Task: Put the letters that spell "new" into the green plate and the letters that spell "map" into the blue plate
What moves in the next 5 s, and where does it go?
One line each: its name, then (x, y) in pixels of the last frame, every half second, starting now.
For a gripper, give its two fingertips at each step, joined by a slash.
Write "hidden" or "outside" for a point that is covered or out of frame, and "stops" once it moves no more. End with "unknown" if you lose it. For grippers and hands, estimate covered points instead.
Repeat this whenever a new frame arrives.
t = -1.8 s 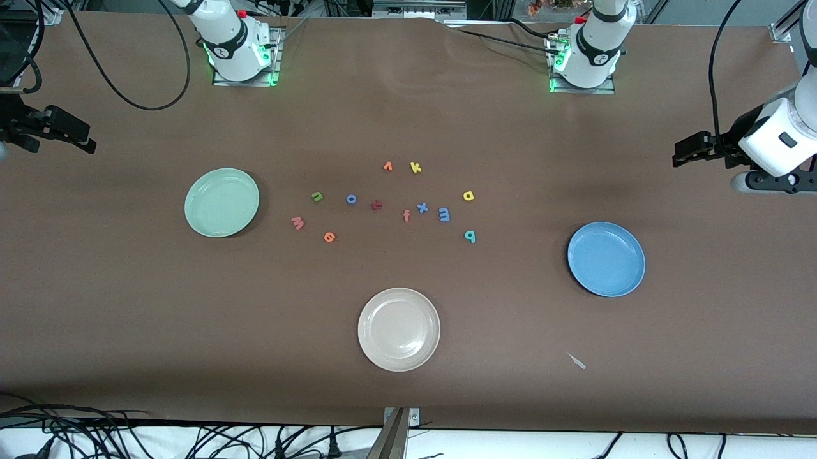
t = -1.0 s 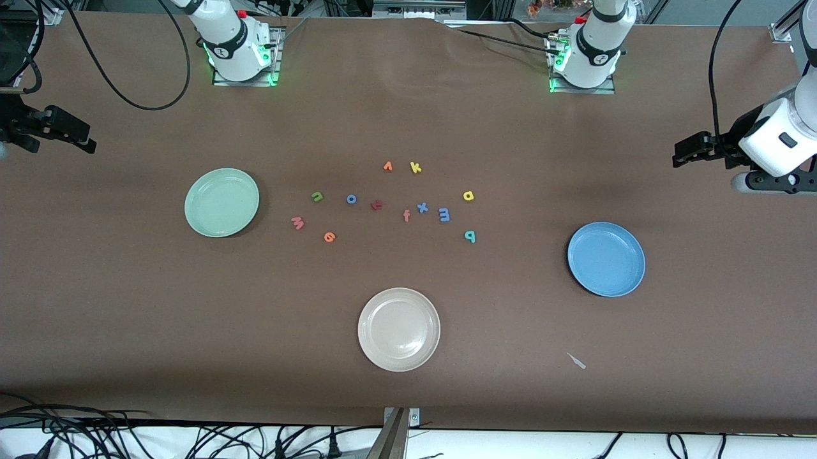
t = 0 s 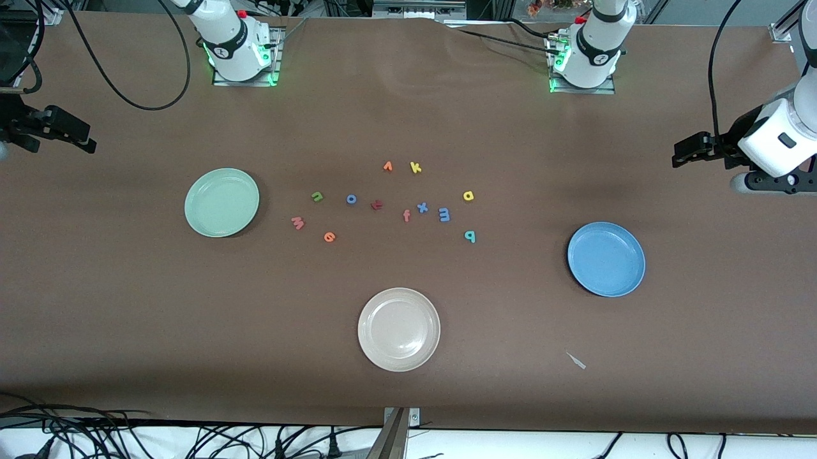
robot's left gripper: (674, 162)/(721, 163) (673, 162)/(720, 163) (618, 180)/(662, 186) (542, 193)/(584, 198) (478, 203)/(515, 199) (456, 197)/(487, 189) (446, 197)/(476, 189) (450, 197)/(474, 190) (455, 196)/(468, 192) (458, 195)/(467, 193) (494, 197)/(504, 197)
robot's right gripper: (39, 147)/(91, 148) (60, 147)/(111, 146) (148, 172)/(194, 163) (248, 221)/(284, 207) (271, 229)/(303, 215) (277, 228)/(307, 217) (291, 227)/(302, 222) (284, 225)/(293, 222) (213, 212)/(223, 209) (217, 203)/(232, 199) (225, 202)/(259, 198)

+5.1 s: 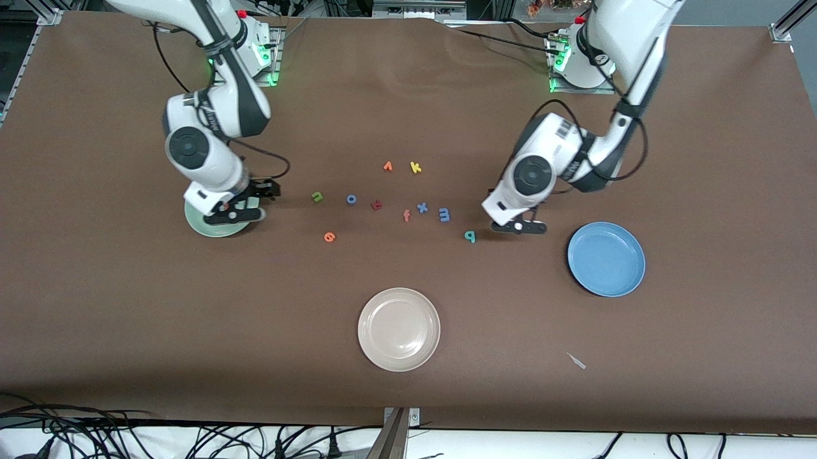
robot's left gripper: (505, 199)/(515, 200) (571, 216)/(581, 219) (603, 237)/(613, 242) (572, 246)/(603, 257) (509, 245)/(542, 249) (461, 233)/(494, 234) (457, 231)/(486, 231) (459, 231)/(478, 230) (464, 232)/(473, 232) (513, 238)/(523, 239) (579, 234)/(589, 237)
robot's right gripper: (237, 201)/(271, 198) (283, 191)/(309, 202) (299, 191)/(314, 212) (310, 187)/(322, 208) (314, 193)/(319, 203) (313, 196)/(317, 203) (252, 200)/(260, 204) (227, 186)/(240, 190) (219, 188)/(251, 198) (260, 219)/(294, 227) (302, 232)/(329, 245)

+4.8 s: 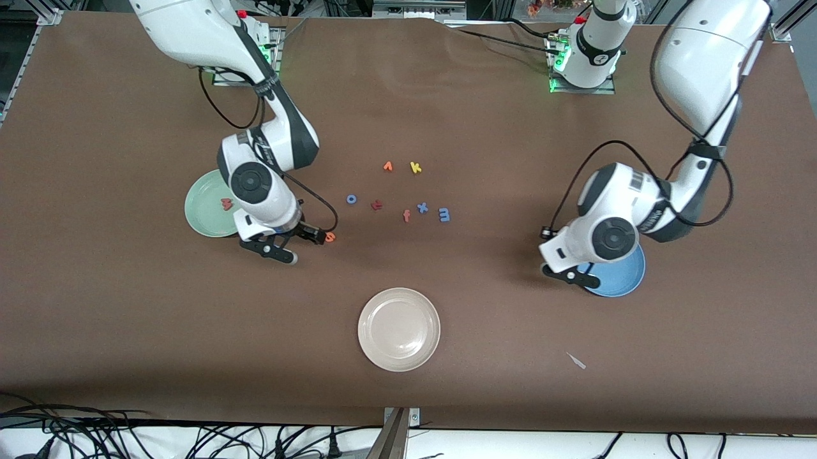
orange letter e: (329, 237) hidden hidden hidden hidden hidden hidden hidden (212, 191) stops
robot's left gripper: (555, 236)/(565, 239) (593, 234)/(604, 239) (551, 233)/(584, 243) (485, 227)/(519, 227) (437, 215)/(469, 209) (429, 215)/(458, 207) (432, 214)/(453, 208) (437, 213)/(446, 211) (482, 222)/(491, 221) (553, 229)/(564, 231) (595, 236)/(605, 241)
robot's right gripper: (285, 230)/(316, 242) (313, 231)/(335, 243) (319, 231)/(337, 241) (325, 235)/(333, 239) (280, 221)/(290, 225) (210, 190)/(220, 193) (200, 186)/(213, 189) (182, 191)/(215, 198) (142, 201)/(184, 206) (77, 185)/(124, 189) (37, 161)/(87, 165)

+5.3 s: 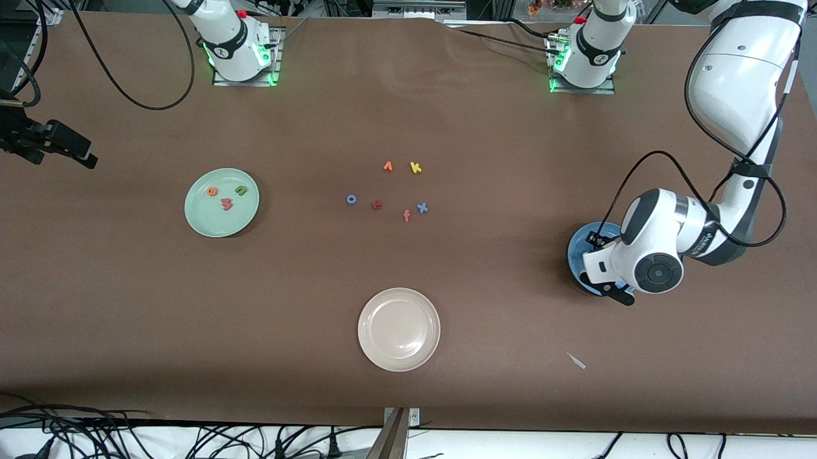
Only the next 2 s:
robot's left gripper: (594, 237)/(617, 248) (621, 235)/(658, 249) (649, 236)/(690, 241) (672, 206)/(716, 199) (690, 165)/(737, 156)

